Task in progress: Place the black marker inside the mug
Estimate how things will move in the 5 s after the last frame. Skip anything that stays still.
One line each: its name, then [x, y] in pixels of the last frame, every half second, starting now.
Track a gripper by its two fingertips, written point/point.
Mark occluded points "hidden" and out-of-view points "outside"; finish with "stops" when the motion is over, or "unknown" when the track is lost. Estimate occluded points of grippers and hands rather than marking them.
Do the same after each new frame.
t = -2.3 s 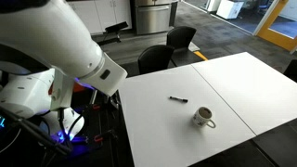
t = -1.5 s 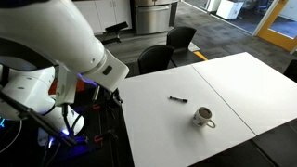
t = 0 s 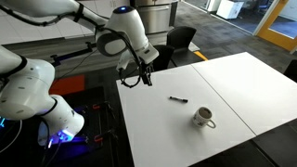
gripper: [151, 85]/[152, 72] [154, 86]/[155, 73] [157, 85]/[158, 73] [163, 85]/[164, 74] [168, 89]/[169, 79] [174, 93]/[176, 83] [178, 97]/[180, 88] [178, 100]/[181, 91] [178, 100]/[181, 92] [179, 101]/[182, 94] [180, 99]/[181, 97]

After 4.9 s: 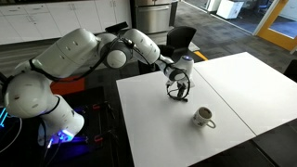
black marker: [179, 98] [179, 98] [185, 95] [193, 93] [197, 94] [199, 98] [202, 101] [205, 105] [211, 109] [213, 110] [210, 112]
gripper: [180, 100]/[181, 96] [181, 99]/[181, 97] [186, 96]/[186, 95] [194, 93]/[195, 92] [199, 95]/[200, 94] [200, 99]/[202, 98] [202, 102]/[204, 102] [205, 106]/[207, 105] [210, 110]/[212, 109] [213, 112]/[215, 111] [212, 112]/[214, 111]

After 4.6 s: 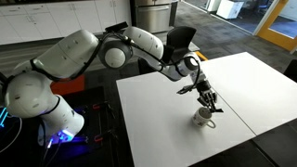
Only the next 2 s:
black marker: [213, 111] [209, 112] [206, 113] stops
gripper: [213, 112]/[215, 111] [212, 112]/[214, 111] [210, 112]/[215, 109] [211, 104]/[222, 99] [206, 92]/[218, 86]

